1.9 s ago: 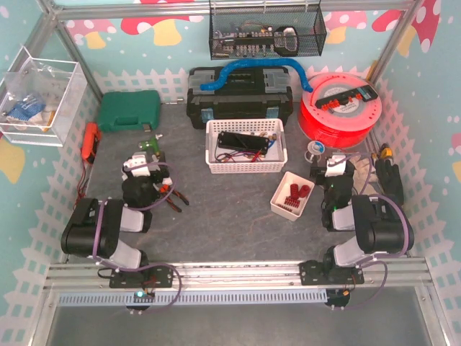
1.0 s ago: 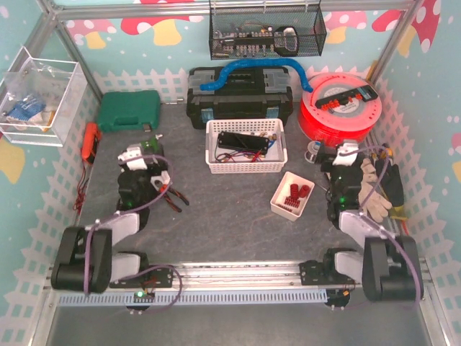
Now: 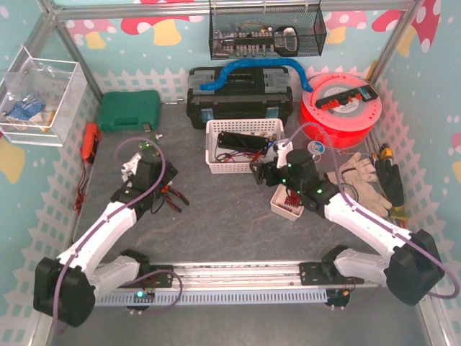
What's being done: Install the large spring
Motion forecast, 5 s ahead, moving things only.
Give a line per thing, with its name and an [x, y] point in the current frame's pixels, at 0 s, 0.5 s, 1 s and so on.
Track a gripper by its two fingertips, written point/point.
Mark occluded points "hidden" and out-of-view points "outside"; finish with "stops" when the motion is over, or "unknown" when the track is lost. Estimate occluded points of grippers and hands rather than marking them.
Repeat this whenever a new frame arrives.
orange and black pliers: [171, 195] [171, 195] [171, 195] [171, 195] [171, 195] hidden [165, 163] [186, 158] [190, 151] [192, 153] [192, 154]
robot's left gripper: [153, 180]/[169, 163] [163, 193]/[173, 183] [171, 196]/[178, 188] [174, 197]/[180, 191] [176, 196]/[179, 193] [173, 191]/[175, 187] [170, 167]/[173, 165] [193, 167]/[197, 166] [193, 155]/[196, 154] [193, 155]/[198, 153] [184, 144]/[195, 139]
robot's right gripper: [251, 165]/[274, 159] [250, 175]/[274, 167] [251, 173]/[276, 165] [252, 172]/[277, 165] [253, 172]/[278, 165] [253, 171]/[279, 164] [254, 171]/[279, 164] [254, 171]/[279, 164] [254, 170]/[279, 164] [256, 169]/[282, 163] [257, 168]/[283, 162]

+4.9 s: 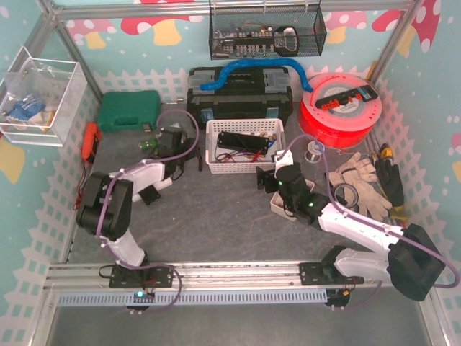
black aluminium extrusion: [143, 187] [143, 187] [143, 187] hidden hidden hidden hidden [129, 168] [96, 212] [103, 227] [104, 229]
robot's left gripper: [187, 149]/[197, 144] [146, 156]/[165, 141] [140, 187]/[154, 173] [139, 201]/[155, 182] [144, 204]/[160, 188] [147, 202]/[159, 191] [148, 196]/[160, 185] [138, 187]/[149, 173] [110, 225]/[113, 208] [117, 240]/[119, 224] [110, 227]/[113, 199]

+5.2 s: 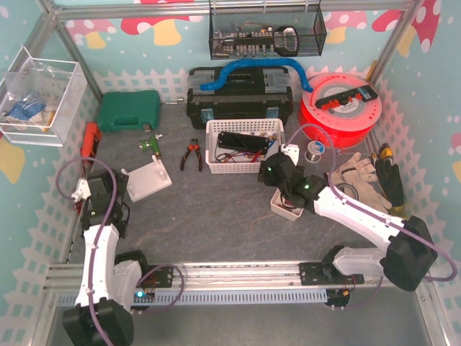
large red spring: hidden hidden hidden hidden hidden hidden [264, 162] [243, 171] [239, 184] [236, 187] [231, 184]
robot's left gripper: [108, 200]/[116, 174] [169, 169]/[186, 162] [192, 172]/[213, 175] [188, 168]/[209, 172] [188, 168]/[209, 172] [184, 167]/[207, 169] [186, 167]/[204, 167] [195, 155]/[209, 156] [216, 167]/[229, 170] [229, 179]/[238, 181] [232, 182]/[237, 183]
robot's right gripper: [263, 165]/[289, 168] [289, 184]/[299, 186] [291, 194]/[300, 195] [289, 193]/[300, 194] [292, 192]/[300, 193] [290, 176]/[299, 176] [257, 168]/[264, 165] [243, 178]/[249, 172] [235, 189]/[241, 182] [232, 190]/[237, 183] [230, 190]/[236, 183]

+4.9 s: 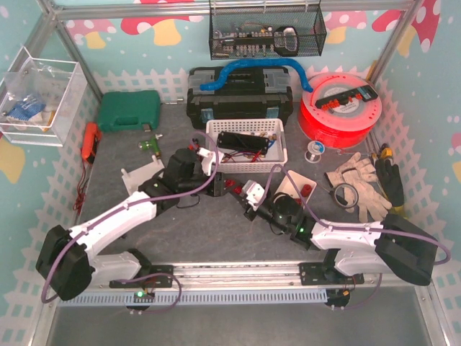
large red spring: [234, 187] [223, 179] hidden hidden hidden hidden hidden hidden [156, 163] hidden [155, 161]
robot's left gripper: [233, 182]/[239, 183] [223, 173]/[227, 174] [173, 154]/[180, 153] [143, 157]/[150, 153] [144, 157]/[150, 153] [145, 150]/[151, 146] [146, 152]/[152, 148] [149, 157]/[155, 153] [146, 159]/[160, 152] [147, 142]/[168, 132] [186, 155]/[208, 153]
robot's right gripper: [231, 191]/[237, 184] [223, 187]/[241, 169] [236, 176]/[262, 161] [244, 179]/[271, 167] [243, 181]/[269, 169] [242, 183]/[267, 170] [241, 183]/[267, 170] [241, 183]/[267, 170] [241, 184]/[267, 171] [247, 178]/[273, 169] [272, 169]/[293, 168]

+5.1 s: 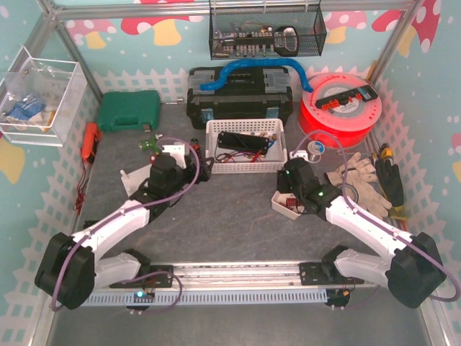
robot's right gripper: [279, 173]/[296, 172] [288, 183]/[302, 183] [296, 184]/[308, 184] [290, 184]/[301, 184] [293, 181]/[306, 180] [295, 186]/[309, 186] [292, 182]/[307, 182] [294, 185]/[310, 185] [290, 181]/[306, 182] [294, 182]/[310, 182] [292, 185]/[306, 185]

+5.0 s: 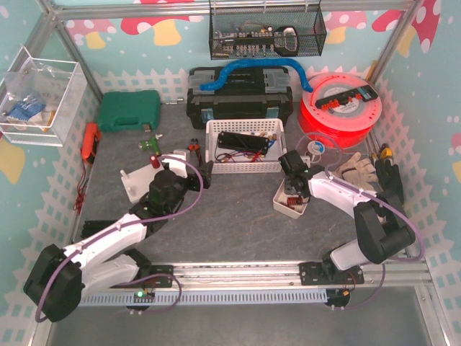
large red spring: hidden hidden hidden [281, 164] [246, 174] [232, 179] [231, 179] [227, 180] [219, 180] [216, 175] [217, 177]
robot's left gripper: [187, 159]/[212, 163] [185, 159]/[210, 162] [182, 158]/[208, 160] [203, 164]/[216, 171] [220, 173]/[231, 192] [226, 172]/[236, 188] [228, 172]/[236, 187] [226, 177]/[230, 183] [219, 177]/[223, 184] [214, 171]/[219, 175] [217, 183]/[222, 186]
robot's right gripper: [292, 185]/[306, 185] [294, 184]/[304, 184] [296, 184]/[303, 184] [281, 159]/[288, 158] [242, 171]/[247, 168] [230, 176]/[234, 172] [229, 176]/[233, 172] [226, 178]/[232, 173] [225, 173]/[237, 160] [231, 184]/[235, 165] [223, 181]/[224, 165]

